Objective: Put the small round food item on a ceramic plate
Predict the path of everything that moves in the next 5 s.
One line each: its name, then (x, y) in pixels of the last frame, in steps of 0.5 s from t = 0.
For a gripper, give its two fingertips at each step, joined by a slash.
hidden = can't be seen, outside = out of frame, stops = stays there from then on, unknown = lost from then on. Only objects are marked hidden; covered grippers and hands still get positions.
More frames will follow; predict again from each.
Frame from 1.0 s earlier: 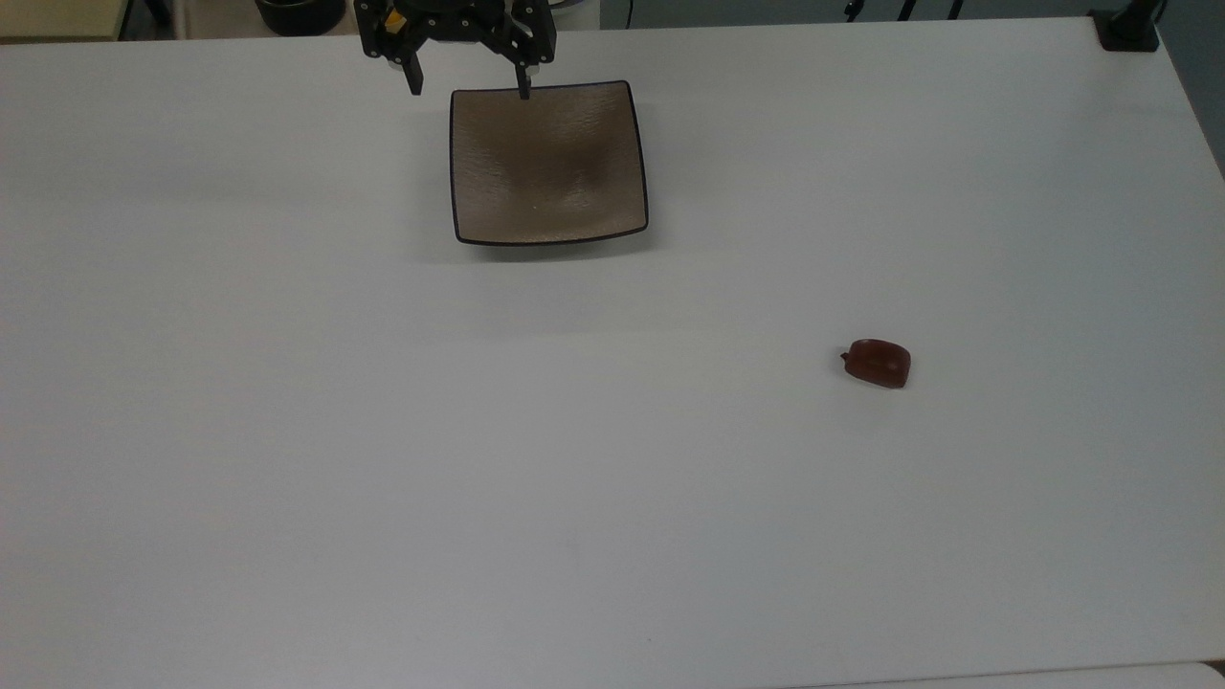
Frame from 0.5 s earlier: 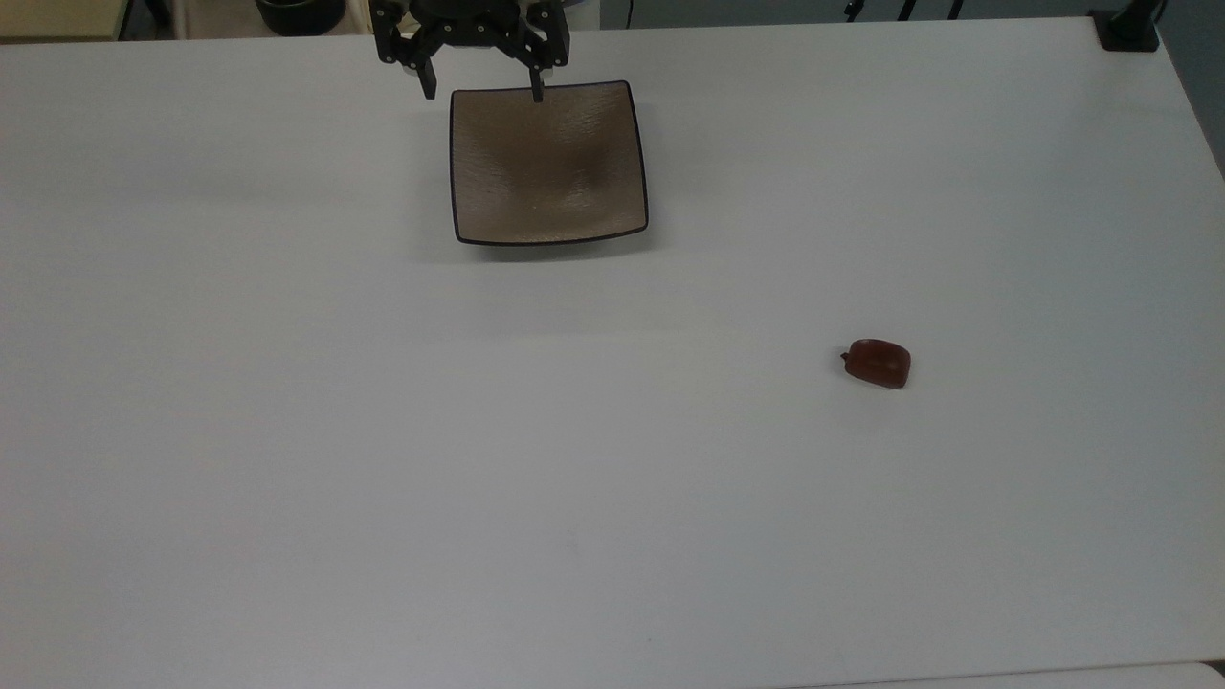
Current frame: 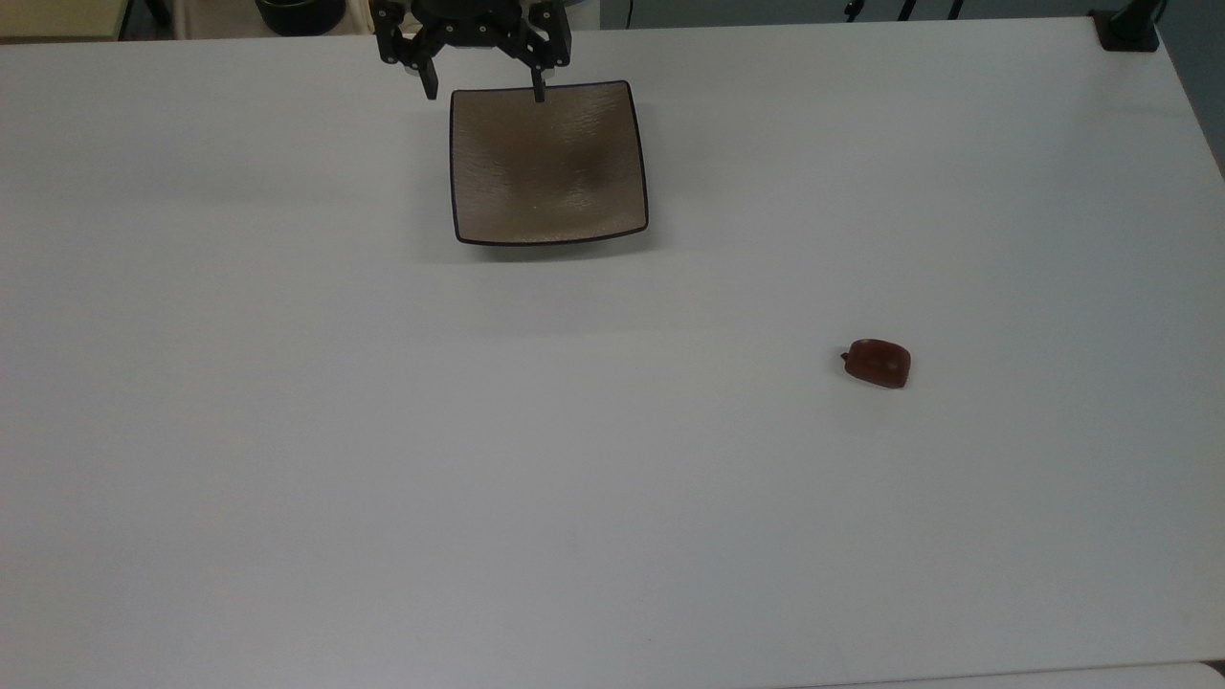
small dark red pepper: (877, 364) (877, 364) (877, 364) (877, 364) (877, 364) (877, 364) (877, 364) (877, 364) (882, 361) (875, 338) (823, 275)
gripper: (438, 91)/(535, 93) (439, 91)/(536, 94) (464, 101)/(561, 100) (582, 156)/(675, 135) (722, 182)/(812, 143) (825, 291)/(891, 240) (864, 370)/(913, 317) (877, 388)/(919, 336) (887, 383)/(898, 369) (879, 366)/(888, 357) (835, 289)/(846, 279)

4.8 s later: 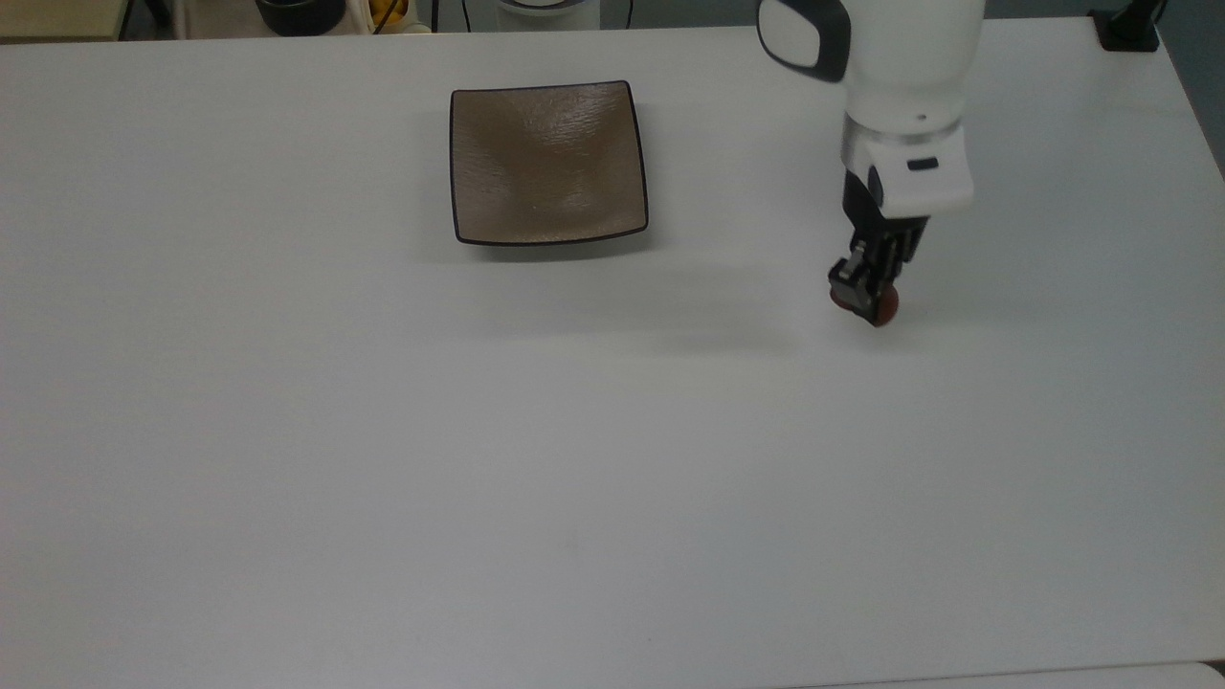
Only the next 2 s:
small dark red pepper: (865, 300) (757, 234) (641, 189) (577, 182) (565, 177)
gripper: (867, 317)/(877, 307) (772, 250)/(785, 241) (628, 204)/(651, 193) (558, 200)/(606, 177) (519, 160)/(594, 131)

